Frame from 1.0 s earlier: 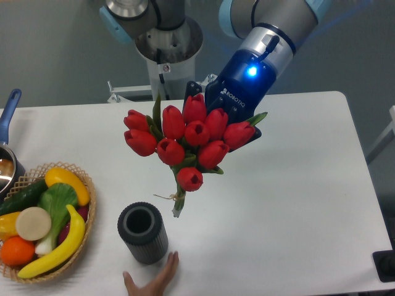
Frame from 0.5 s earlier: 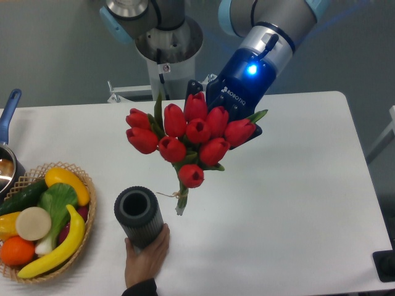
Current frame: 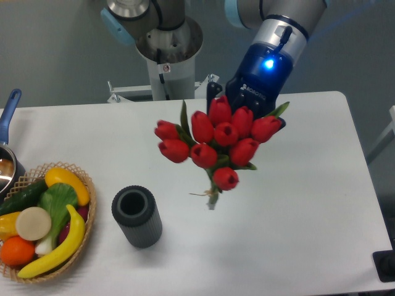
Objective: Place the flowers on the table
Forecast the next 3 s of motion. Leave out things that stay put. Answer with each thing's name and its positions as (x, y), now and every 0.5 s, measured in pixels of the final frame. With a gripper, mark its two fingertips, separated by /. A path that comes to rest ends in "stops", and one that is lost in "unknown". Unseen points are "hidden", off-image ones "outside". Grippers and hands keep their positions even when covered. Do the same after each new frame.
red tulip bouquet: (219, 145) (255, 150) (259, 151) (255, 154) (250, 164) (243, 181) (241, 183)
gripper: (228, 162)/(209, 151) (269, 156)/(249, 153) (281, 142)/(264, 142) (278, 142)/(263, 141) (266, 151)/(253, 148) (264, 158)/(245, 154) (289, 158)/(254, 151)

